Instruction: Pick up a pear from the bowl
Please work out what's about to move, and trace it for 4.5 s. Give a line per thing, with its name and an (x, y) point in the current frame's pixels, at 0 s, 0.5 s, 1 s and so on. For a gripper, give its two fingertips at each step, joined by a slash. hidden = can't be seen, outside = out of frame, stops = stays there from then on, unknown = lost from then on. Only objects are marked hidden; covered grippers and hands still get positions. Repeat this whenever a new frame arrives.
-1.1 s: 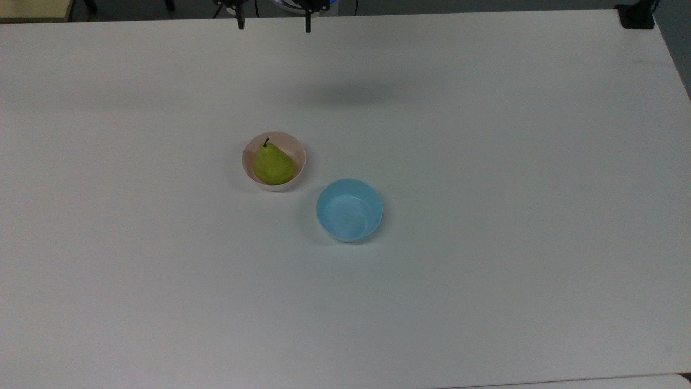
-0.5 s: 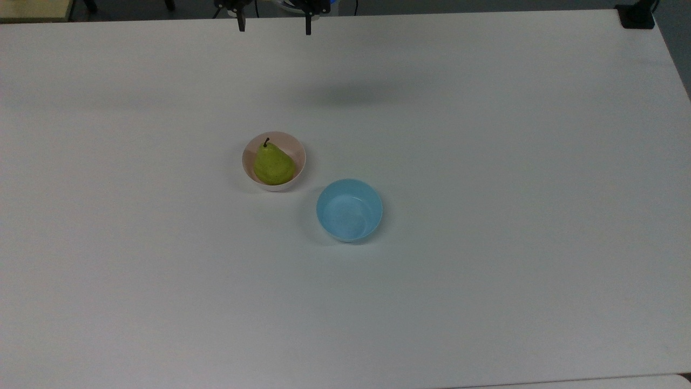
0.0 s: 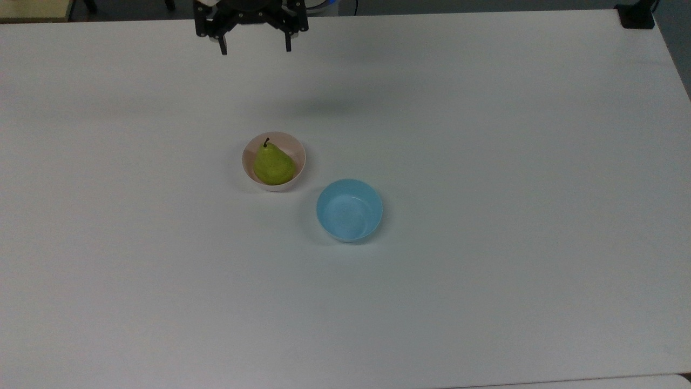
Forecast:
green pear: (274, 163) (274, 163) (274, 163) (274, 163) (275, 162) (270, 137) (217, 129) (170, 146) (164, 163) (163, 163)
gripper: (226, 52)/(283, 48) (228, 115)/(279, 109) (240, 151)/(283, 145) (254, 166)/(294, 160) (257, 166)/(291, 161) (250, 138)/(287, 133) (198, 127)/(236, 126) (147, 147)/(184, 149) (138, 160)/(184, 161) (143, 147)/(195, 150)

